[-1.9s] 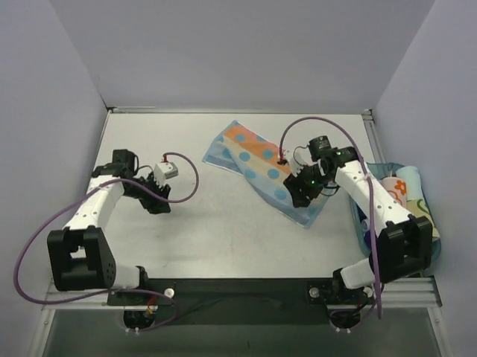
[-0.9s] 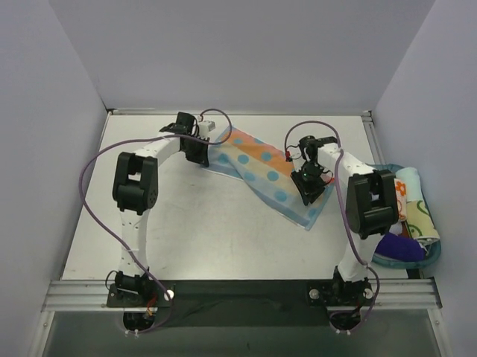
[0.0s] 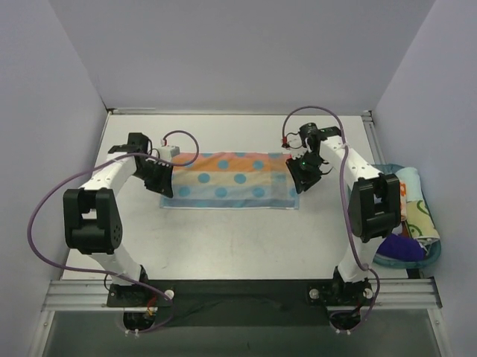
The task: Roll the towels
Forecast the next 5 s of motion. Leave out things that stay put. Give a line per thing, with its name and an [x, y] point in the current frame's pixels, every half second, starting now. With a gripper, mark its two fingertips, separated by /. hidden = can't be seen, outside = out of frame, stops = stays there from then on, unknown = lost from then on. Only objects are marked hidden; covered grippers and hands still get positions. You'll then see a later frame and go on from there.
blue and orange polka-dot towel: [230, 181] [230, 181] [231, 182] [232, 182] [231, 187] [230, 197] stops
robot's left gripper: [171, 195]/[173, 196] [170, 203]/[171, 204] [165, 212]/[165, 212] [170, 204]/[170, 204] [166, 211]/[166, 211] [161, 228]/[161, 228] [159, 166]/[165, 170] [167, 164]/[173, 166] [167, 166]/[174, 168] [167, 168]/[174, 171] [169, 169]/[171, 170]
robot's right gripper: [298, 193]/[303, 190] [289, 203]/[294, 202] [294, 209]/[298, 207] [294, 210]/[298, 207] [298, 212]/[302, 210] [296, 234]/[301, 230] [298, 175]/[313, 169] [295, 175]/[303, 172] [292, 177]/[299, 174] [293, 176]/[294, 176] [293, 174]/[295, 174]

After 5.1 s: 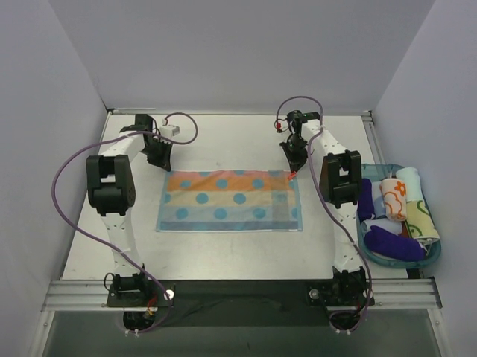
blue and orange polka-dot towel: [230, 201] [230, 197] [230, 202] [230, 208] [230, 208] [230, 210] [231, 210] [231, 209] [232, 213] stops
robot's left gripper: [170, 169]/[170, 169] [167, 162]/[167, 162] [158, 170]/[158, 170] [163, 203]/[163, 203] [160, 190]/[160, 190] [160, 201]/[160, 201] [163, 213]/[163, 213] [162, 208]/[162, 208] [162, 214]/[162, 214] [163, 221]/[163, 221] [160, 220]/[163, 222]
robot's right gripper: [292, 173]/[294, 172] [292, 167]/[294, 166] [298, 175]/[299, 175] [299, 196]/[301, 196] [299, 189]/[301, 188] [301, 207]/[303, 206] [299, 214]/[301, 213] [301, 204]/[302, 203] [303, 212]/[304, 211] [302, 213]/[303, 212] [297, 201]/[303, 198]

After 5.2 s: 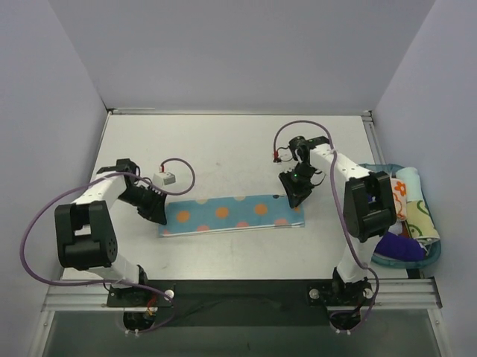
blue and orange polka-dot towel: [232, 215] [233, 213] [232, 211] [232, 210] [236, 208] [239, 207] [239, 207] [239, 207] [243, 205] [239, 204] [231, 207]
robot's left gripper: [165, 222]/[167, 223] [166, 229]/[168, 230] [167, 197]/[176, 200] [166, 192]/[174, 195] [164, 190]/[173, 194] [166, 188]/[174, 192] [166, 188]/[175, 191] [164, 186]/[173, 188] [163, 185]/[171, 187] [160, 183]/[171, 185] [158, 199]/[171, 199]
robot's right gripper: [292, 207]/[295, 205] [295, 210]/[300, 209] [300, 193]/[309, 192] [294, 208]/[301, 208] [299, 199]/[304, 198] [302, 190]/[309, 189] [303, 196]/[310, 196] [303, 197]/[306, 196] [308, 191]/[310, 191] [288, 184]/[291, 183] [258, 191]/[260, 190]

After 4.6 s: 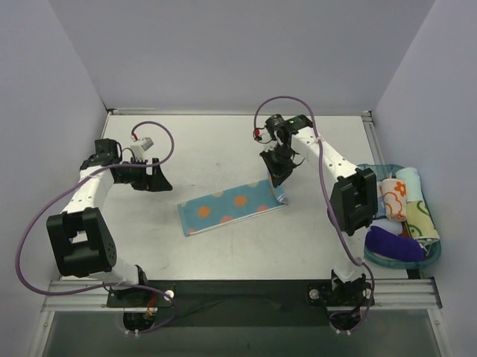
blue and orange polka-dot towel: [233, 206] [231, 207] [228, 208] [227, 208] [227, 208] [227, 211] [225, 217] [225, 219] [228, 211] [230, 202] [230, 202]
robot's left gripper: [158, 185]/[172, 187] [159, 200]/[171, 200] [159, 201]/[172, 201] [160, 202]/[172, 201] [178, 205]/[184, 206] [186, 195]/[190, 196] [191, 167]/[199, 168] [181, 213]/[184, 213] [207, 180]/[209, 180] [196, 173]/[201, 174] [206, 184]/[209, 185]
robot's right gripper: [276, 185]/[278, 184] [253, 194]/[255, 193] [247, 202]/[249, 201] [237, 202]/[247, 198] [261, 178]/[268, 176] [264, 210]/[269, 209] [262, 202]/[270, 201] [264, 213]/[271, 212] [252, 234]/[261, 232] [258, 213]/[266, 213] [250, 231]/[253, 231]

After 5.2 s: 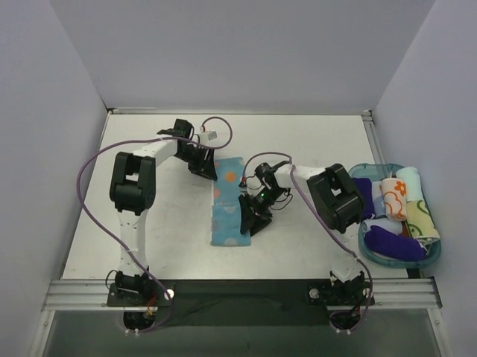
blue and orange polka-dot towel: [230, 202] [230, 203] [230, 203] [230, 203] [227, 209] [227, 214] [227, 210] [227, 206] stops
robot's left gripper: [210, 178]/[217, 178] [190, 176]/[198, 192] [216, 233]/[212, 248] [223, 239]/[221, 245] [223, 251]/[223, 251] [224, 245]/[224, 245] [220, 228]/[220, 228] [221, 220]/[221, 220] stops
robot's right gripper: [242, 232]/[251, 234] [245, 206]/[251, 206] [233, 219]/[239, 220] [233, 219]/[238, 220] [234, 226]/[239, 226] [232, 213]/[236, 213] [230, 218]/[235, 218] [230, 218]/[235, 218] [230, 217]/[236, 217] [242, 202]/[247, 205] [237, 211]/[239, 212]

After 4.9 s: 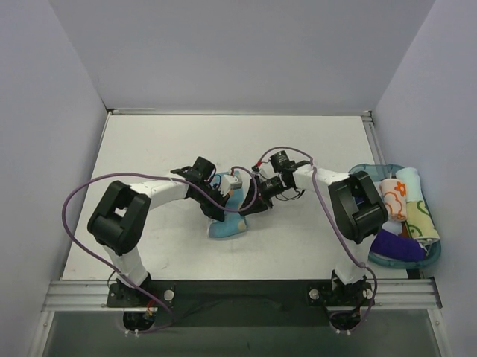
blue and orange polka-dot towel: [227, 205] [227, 205] [224, 205] [222, 206] [220, 208] [219, 209] [219, 207] [217, 206] stops
robot's left gripper: [224, 219]/[224, 219] [223, 218]/[223, 218] [208, 209]/[211, 213] [207, 209]/[211, 224] [219, 226]/[217, 243] [217, 239]/[217, 239] [214, 234]/[214, 234] [212, 233]/[212, 233] [212, 232]/[212, 232] [211, 232]/[211, 232] [208, 224]/[208, 224]
robot's right gripper: [239, 212]/[241, 214] [231, 217]/[232, 218] [236, 224]/[238, 225] [235, 225]/[237, 226] [232, 227]/[236, 227] [232, 224]/[237, 225] [251, 206]/[257, 207] [268, 204]/[277, 197] [236, 234]/[237, 220] [225, 234]/[225, 224] [223, 230]/[224, 228]

